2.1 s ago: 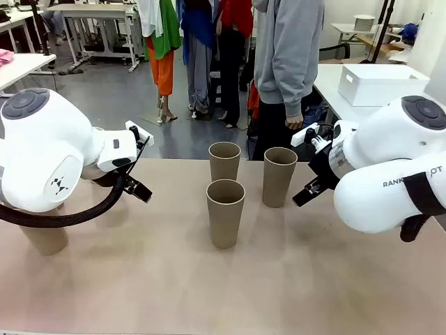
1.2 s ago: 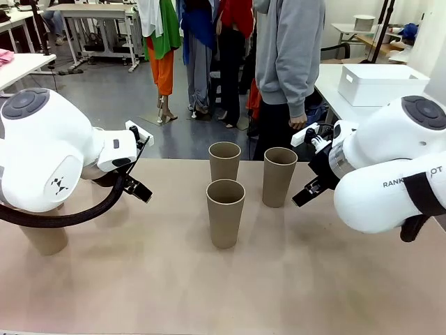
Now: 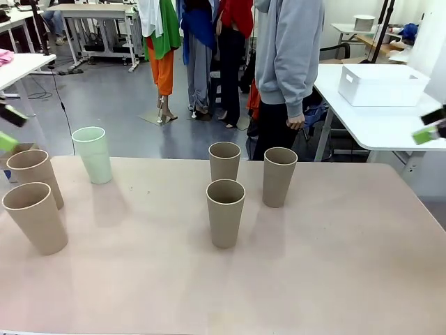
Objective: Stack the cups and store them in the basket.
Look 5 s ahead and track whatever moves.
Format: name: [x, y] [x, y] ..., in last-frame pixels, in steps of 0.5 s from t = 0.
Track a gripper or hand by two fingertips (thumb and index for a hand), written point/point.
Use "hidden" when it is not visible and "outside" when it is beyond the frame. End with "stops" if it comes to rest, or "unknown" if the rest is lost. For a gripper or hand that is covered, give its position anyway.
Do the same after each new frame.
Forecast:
hand on the left: [302, 127]/[298, 129] [302, 127]/[298, 129] [302, 128]/[298, 130] [300, 127]/[296, 129] [295, 124]/[290, 126] [265, 125]/[260, 127] [235, 132]/[231, 134] [211, 143]/[206, 145] [186, 154]/[181, 156] stops
robot's left gripper: [11, 148]/[23, 124] outside outside stops
robot's right gripper: [425, 123]/[417, 139] outside outside stops

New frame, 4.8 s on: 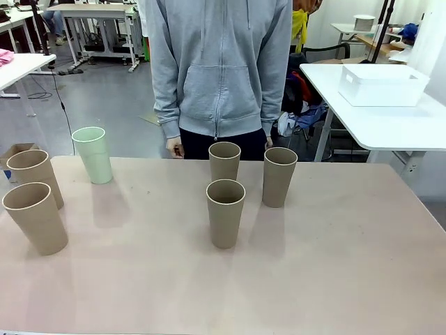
robot's left gripper: outside outside outside outside outside outside outside outside/[5, 162] [0, 182]/[19, 161] [2, 184]/[20, 164] [11, 188]/[28, 168]
robot's right gripper: outside outside [392, 127]/[399, 139] [361, 136]/[371, 148] [345, 149]/[356, 161] [341, 147]/[352, 159] [304, 150]/[315, 162] [297, 162]/[309, 175] [299, 163]/[311, 177] [297, 164]/[310, 177] [287, 169]/[300, 183]

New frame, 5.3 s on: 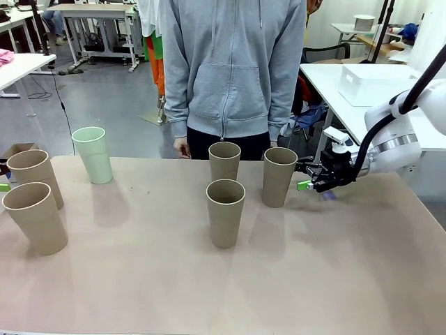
robot's left gripper: [11, 188]/[28, 168] [12, 188]/[29, 168] [14, 188]/[31, 168] [19, 191]/[36, 170] [22, 193]/[39, 172] [24, 193]/[41, 171] [27, 194]/[44, 173] [36, 195]/[53, 174] [37, 193]/[54, 172] [39, 193]/[55, 173] [43, 190]/[57, 171]
robot's right gripper: [284, 171]/[296, 186] [279, 172]/[291, 186] [278, 172]/[290, 186] [275, 171]/[287, 185] [274, 172]/[285, 185] [272, 171]/[283, 185] [270, 172]/[281, 186] [267, 172]/[278, 186] [263, 173]/[273, 187] [260, 174]/[270, 188] [259, 175]/[267, 187]

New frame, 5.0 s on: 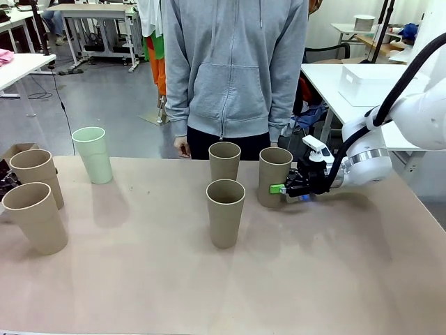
brown cup: [274, 177] [273, 177] [275, 170] [280, 151] [305, 138] [330, 125] [353, 135] [360, 157] [358, 159] stops
brown cup: [39, 179] [40, 178] [36, 172] [24, 158] [36, 135] [47, 112] [99, 145] [102, 154] [90, 158] [80, 161] [80, 161]
robot's left gripper: [43, 190]/[57, 171] [46, 186]/[58, 170] [44, 190]/[58, 172] [24, 166]/[40, 146] [14, 134]/[30, 110] [66, 130]/[78, 105] [114, 161]/[125, 136] [109, 168]/[123, 143] [88, 175]/[106, 148] stops
robot's right gripper: [259, 175]/[267, 187] [258, 177]/[265, 186] [259, 176]/[268, 188] [267, 145]/[274, 158] [292, 124]/[297, 138] [315, 122]/[320, 136] [336, 136]/[342, 152] [338, 154]/[346, 174] [336, 156]/[344, 177] stops

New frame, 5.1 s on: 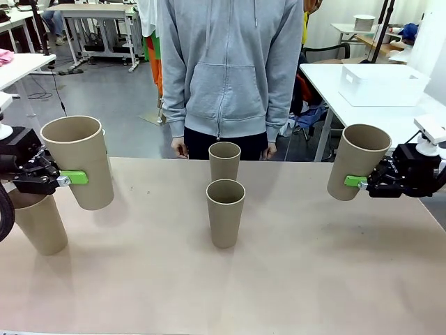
light green cup: [93, 154] [93, 154] [93, 154] [93, 154] [91, 136] [70, 70] [60, 72] [69, 122] [71, 132] stops
brown cup: [224, 169] [224, 169] [224, 169] [224, 169] [245, 132] [334, 78] [376, 93] [369, 131] [367, 139] stops
brown cup: [225, 213] [225, 213] [225, 213] [225, 213] [225, 213] [225, 213] [225, 213] [225, 213] [225, 213] [226, 212] [266, 187]
brown cup: [37, 218] [37, 218] [37, 218] [37, 218] [37, 218] [37, 218] [37, 218] [37, 218] [37, 218] [37, 218] [44, 188]
hand on the left: [187, 156]/[183, 158] [187, 155]/[182, 158] [143, 136]/[113, 131] [111, 135]/[72, 124] [108, 129]/[70, 119] [95, 60]/[37, 47] [92, 57]/[19, 47] [101, 101]/[28, 97] [102, 133]/[65, 141] [73, 185]/[29, 186] [73, 168]/[17, 165]
hand on the right: [263, 157]/[268, 160] [263, 158]/[267, 161] [239, 137]/[245, 144] [221, 134]/[224, 147] [247, 103]/[249, 118] [324, 49]/[360, 43] [351, 72]/[406, 62] [343, 113]/[394, 118] [257, 138]/[277, 152] [225, 172]/[234, 188] [257, 158]/[280, 172]

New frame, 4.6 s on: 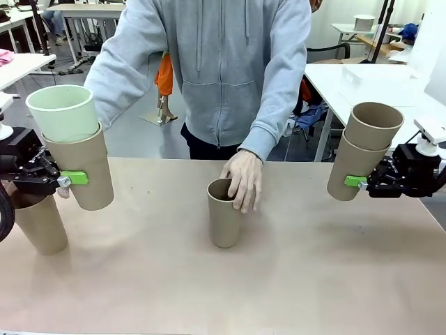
brown cup: [226, 212] [276, 181] [327, 149] [377, 118] stops
brown cup: [37, 218] [45, 180] [54, 143] [62, 105] stops
hand on the left: [66, 197]/[17, 195] [75, 161]/[17, 157] [85, 125]/[17, 118] [94, 89]/[17, 80] [159, 116]/[126, 114] [189, 142]/[183, 144] [176, 157]/[171, 159] [176, 157]/[171, 159] [178, 156]/[173, 159] [182, 157]/[177, 159] [198, 158]/[192, 161]
hand on the right: [222, 179]/[231, 195] [266, 152]/[292, 166] [310, 125]/[354, 136] [353, 98]/[415, 107] [313, 126]/[338, 136] [279, 149]/[283, 155] [267, 157]/[272, 157] [266, 157]/[270, 158] [264, 158]/[268, 159] [263, 156]/[268, 156] [269, 135]/[271, 136]

